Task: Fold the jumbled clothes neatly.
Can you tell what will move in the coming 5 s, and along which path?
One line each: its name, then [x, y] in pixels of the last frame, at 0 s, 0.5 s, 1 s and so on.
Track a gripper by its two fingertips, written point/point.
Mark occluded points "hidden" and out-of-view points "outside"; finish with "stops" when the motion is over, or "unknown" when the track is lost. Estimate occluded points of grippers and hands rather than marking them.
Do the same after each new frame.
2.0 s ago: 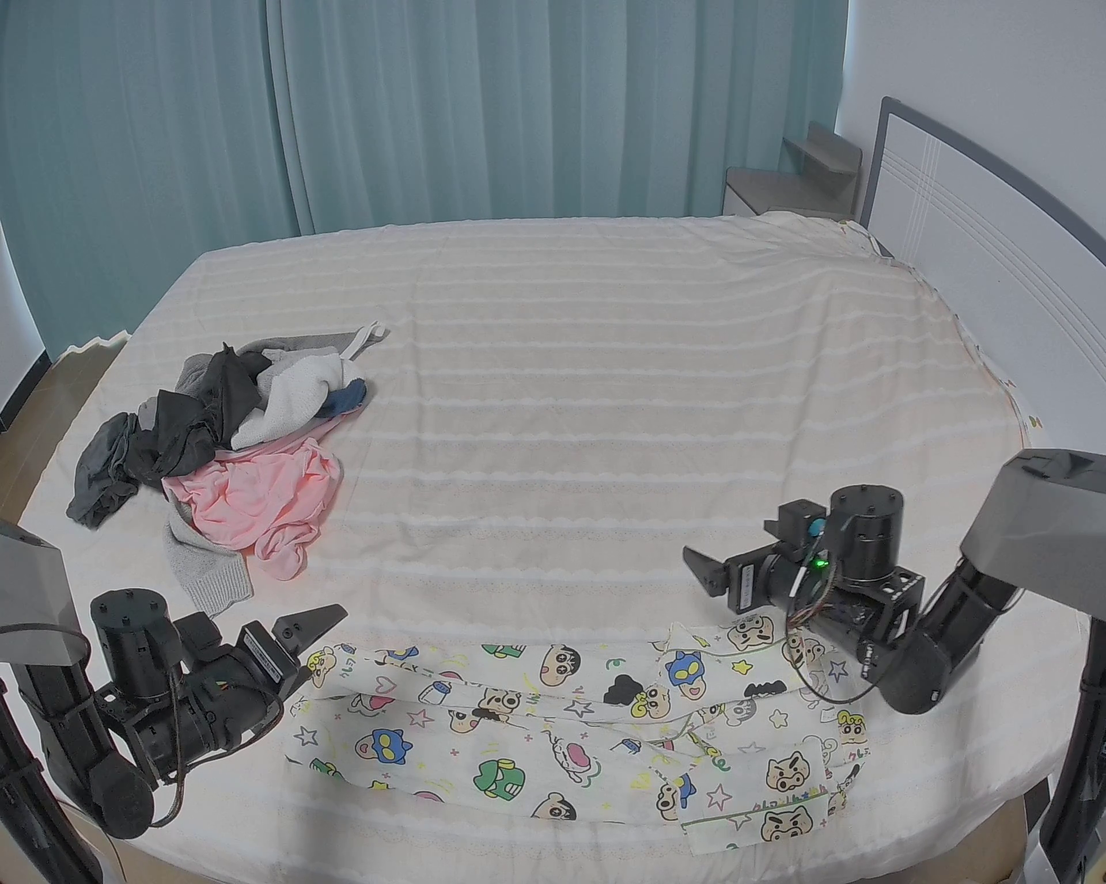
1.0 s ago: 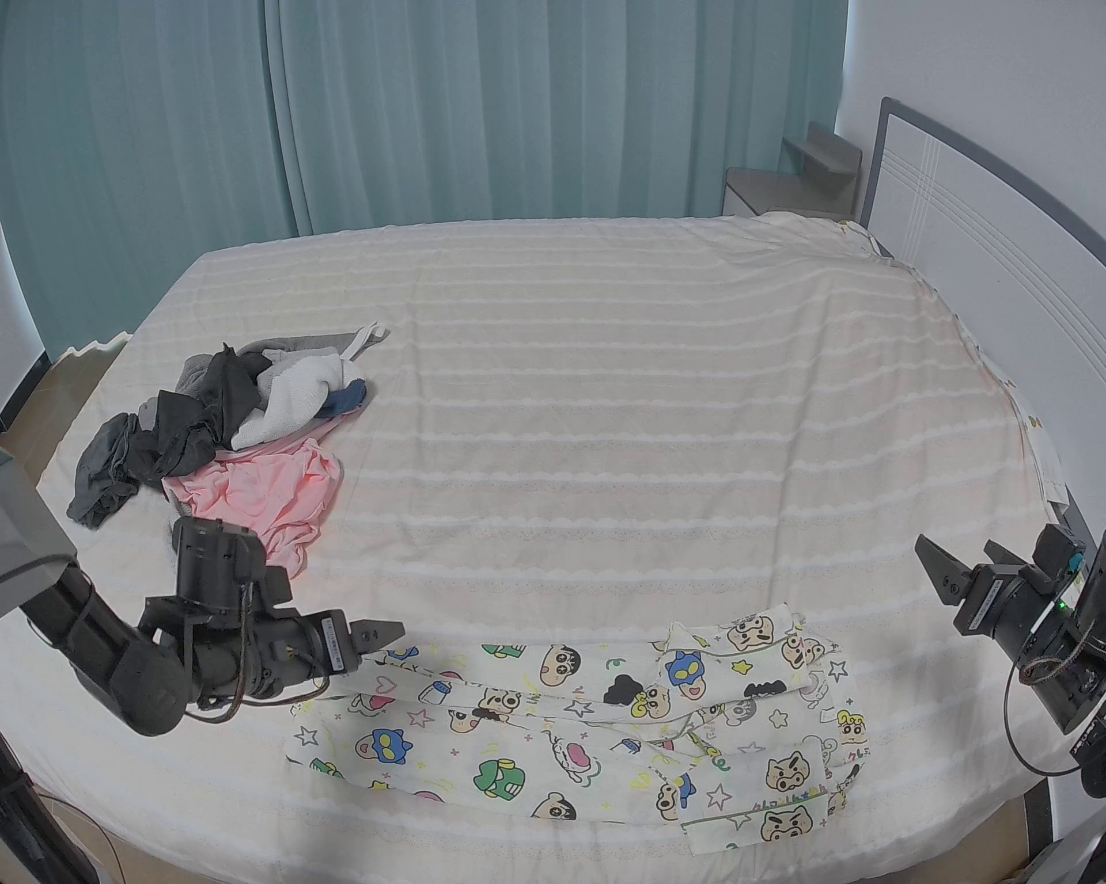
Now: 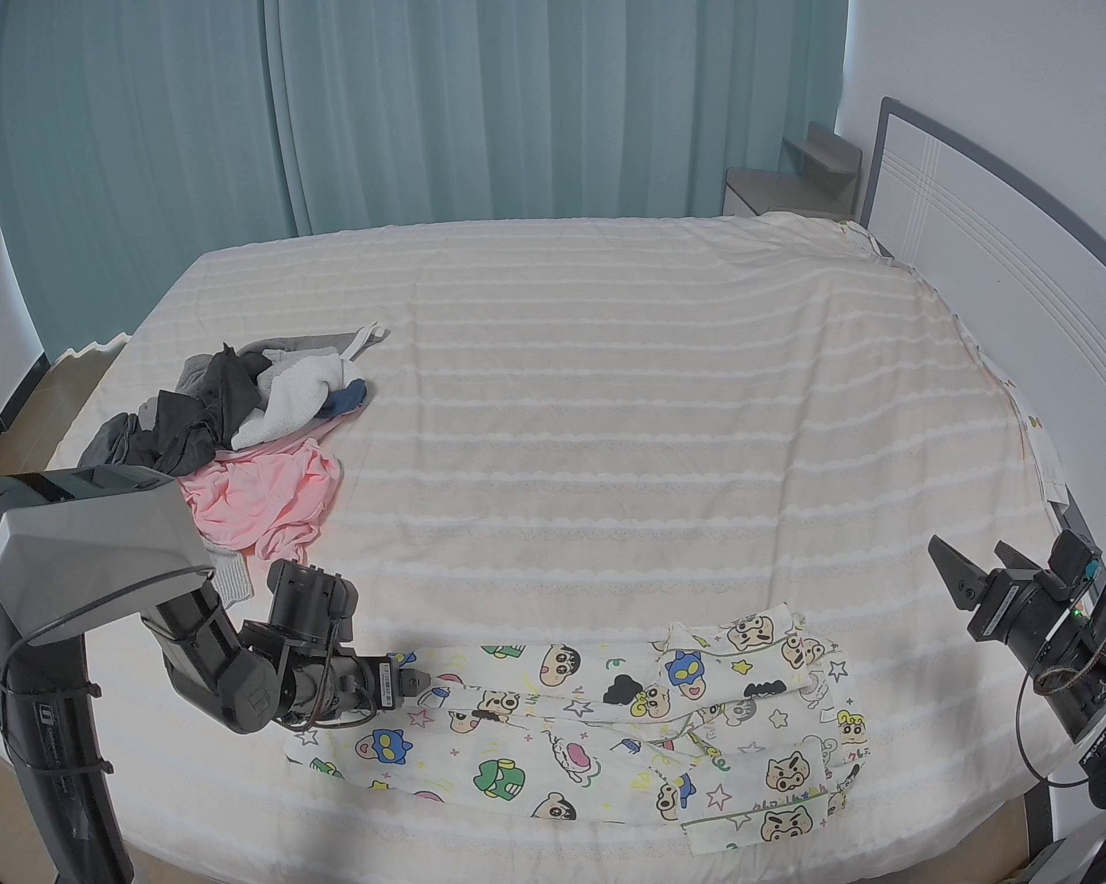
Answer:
white cartoon-print garment: [605, 730] [605, 730] [605, 730] [605, 730] [605, 730] [605, 730] [605, 730] [606, 730] [603, 729] [577, 724] [524, 719]
robot's left gripper: [346, 676]/[423, 676] [323, 664]/[401, 664] [263, 666]/[333, 676] [279, 678]/[347, 688] [281, 671]/[347, 684] [299, 688]/[362, 701] [311, 696]/[372, 708] [345, 698]/[351, 700] [337, 690]/[341, 690] [297, 675]/[301, 675] [232, 657]/[235, 656]
robot's right gripper: [940, 530]/[1001, 540] [938, 534]/[1000, 543] [937, 536]/[998, 545] [934, 546]/[996, 552] [940, 542]/[1001, 544] [933, 547]/[994, 547] [926, 552]/[989, 552] [913, 570]/[977, 566] [917, 566]/[980, 562] stops

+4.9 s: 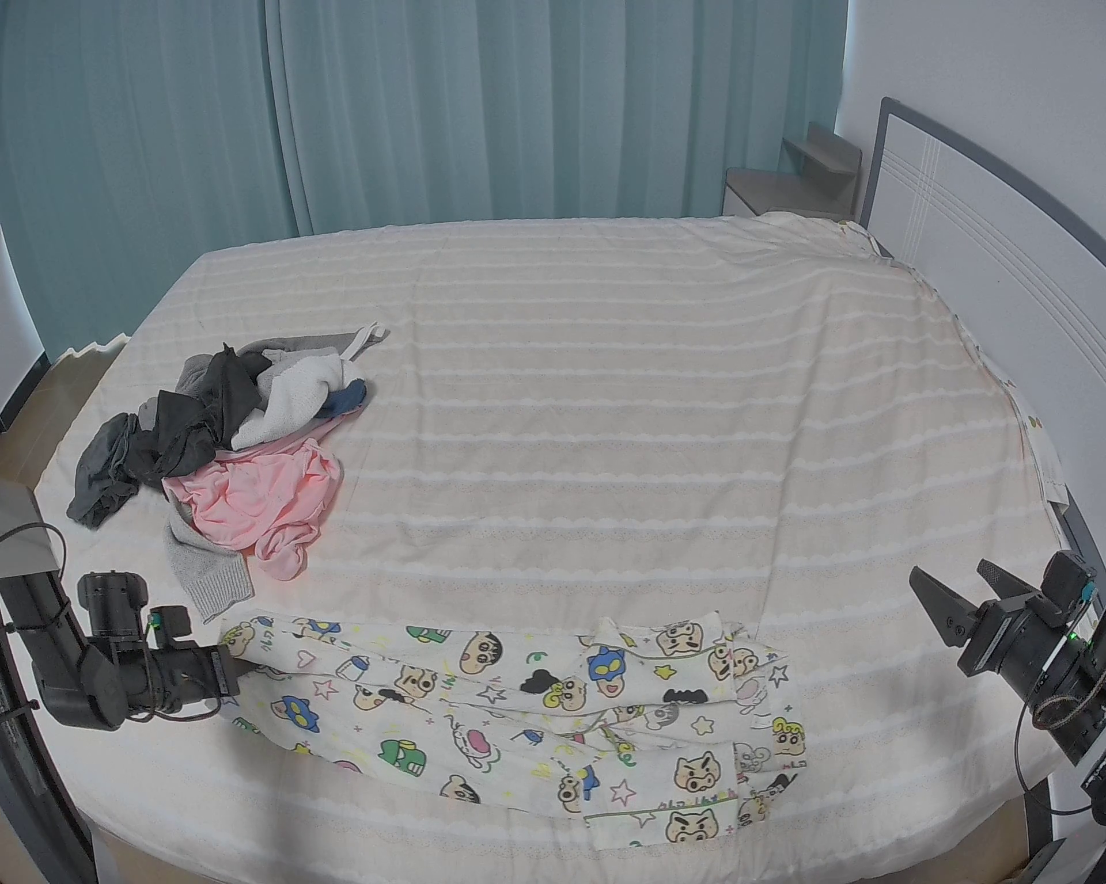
white cartoon-print garment: [534, 720] [483, 715] [433, 709] [414, 701] [455, 697] [500, 706] [526, 720] stops
robot's left gripper: [248, 661]/[251, 661] [164, 647]/[166, 646] [116, 633]/[118, 631] [193, 584]/[196, 583] [384, 570]/[389, 570] [626, 620]/[632, 621] [603, 638]/[673, 641] [578, 610]/[680, 605] [397, 657]/[476, 627] [295, 699]/[340, 656] [283, 701]/[324, 657]
robot's right gripper: [922, 561]/[984, 558] [925, 559]/[987, 556] [925, 558]/[987, 556] [928, 556]/[987, 556] [929, 557]/[987, 557] [926, 560]/[984, 561] [924, 562]/[983, 562] [923, 562]/[982, 562] [852, 558]/[915, 562] [723, 593]/[789, 613] [679, 646]/[746, 662]

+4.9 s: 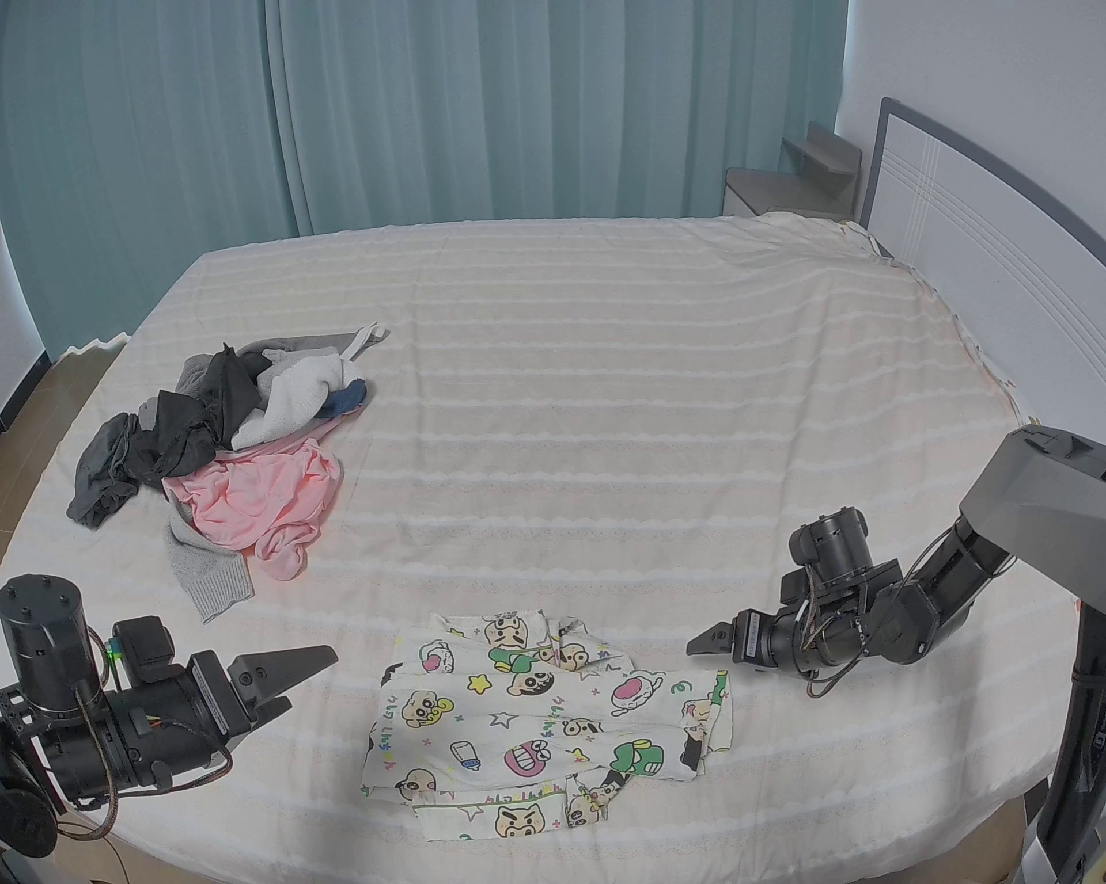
robot's right gripper: [687, 640]/[753, 657] [658, 661]/[727, 674] [687, 662]/[690, 662] [686, 573]/[689, 574] [694, 573]/[699, 574] [683, 595]/[750, 611] [671, 644]/[740, 648] [671, 693]/[689, 690] [692, 717]/[695, 716] [721, 752]/[724, 750] [707, 763]/[755, 744]

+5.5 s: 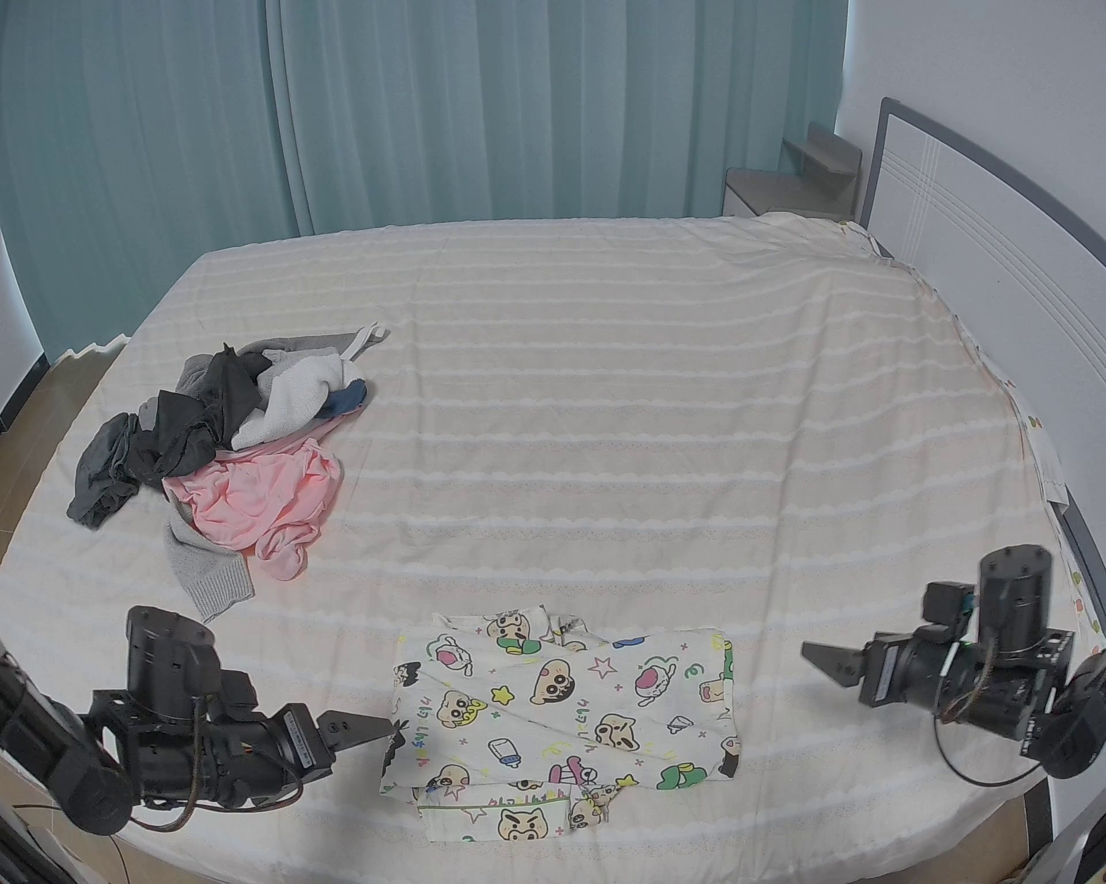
white cartoon-print garment: [551, 718] [551, 718] [551, 718] [545, 721] [518, 726] [427, 711] [301, 684] [175, 658] stops
robot's left gripper: [328, 767]/[387, 728] [359, 739]/[425, 706] [387, 729]/[455, 703] [430, 732]/[448, 726] [404, 738]/[408, 737] [302, 697]/[305, 694] [143, 660]/[145, 657] [81, 660]/[81, 657] [70, 671]/[79, 623] [39, 563]/[35, 507] [28, 475]/[3, 410]
robot's right gripper: [805, 637]/[875, 630] [968, 532]/[1017, 547] [991, 524]/[1037, 539] [988, 534]/[1036, 544] [980, 547]/[1028, 554] [974, 557]/[1023, 562] [970, 564]/[1019, 568] [967, 570]/[1018, 573] [968, 570]/[1018, 573] [973, 566]/[1022, 569] [1005, 588]/[1051, 583]

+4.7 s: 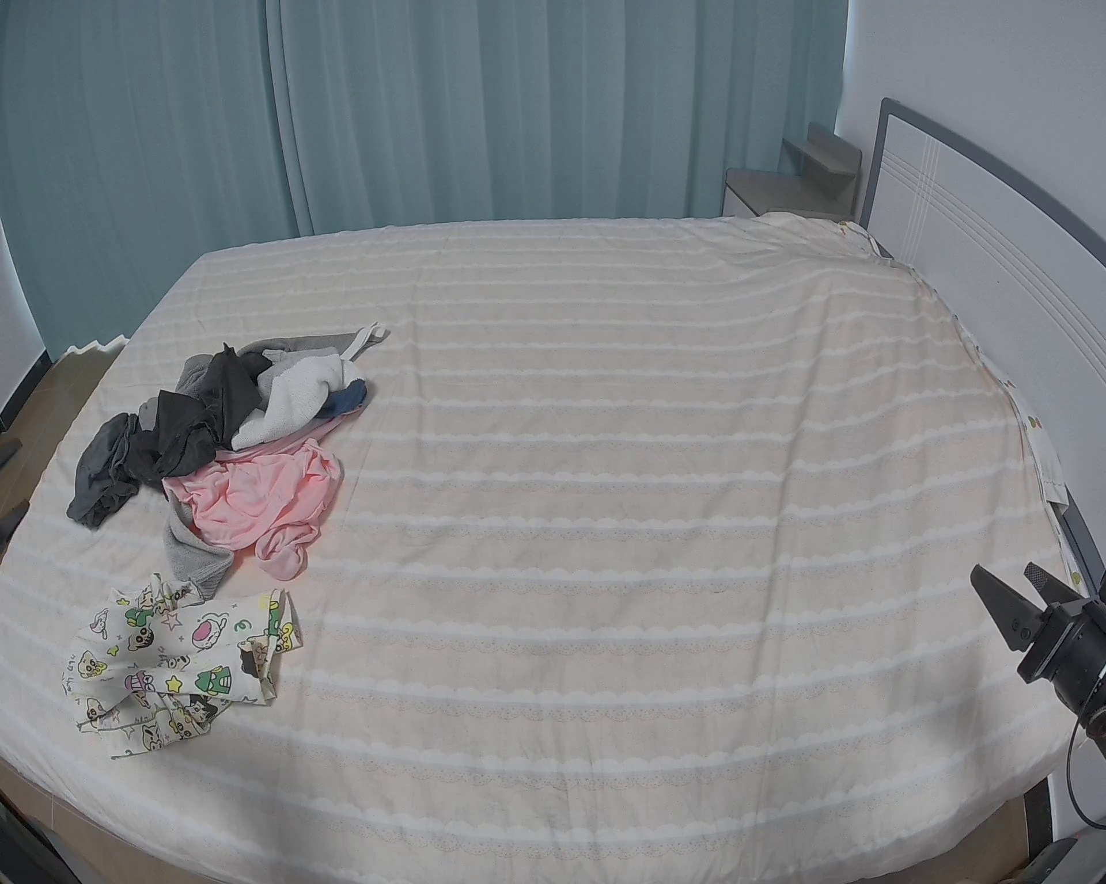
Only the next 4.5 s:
robot's left gripper: [22, 503]/[14, 448] [66, 479]/[24, 413] [156, 809]/outside outside [138, 789]/outside outside outside [139, 799]/outside [52, 737]/[124, 771] [48, 740]/[124, 781]
robot's right gripper: [983, 560]/[1032, 561] [1017, 641]/[1062, 624] [1042, 718]/[1089, 690] [1044, 727]/[1098, 692] [1045, 727]/[1102, 690] [1031, 743]/[1089, 695] [1032, 742]/[1088, 696] [1036, 737]/[1089, 696] [1038, 734]/[1095, 697] [1043, 728]/[1099, 691]

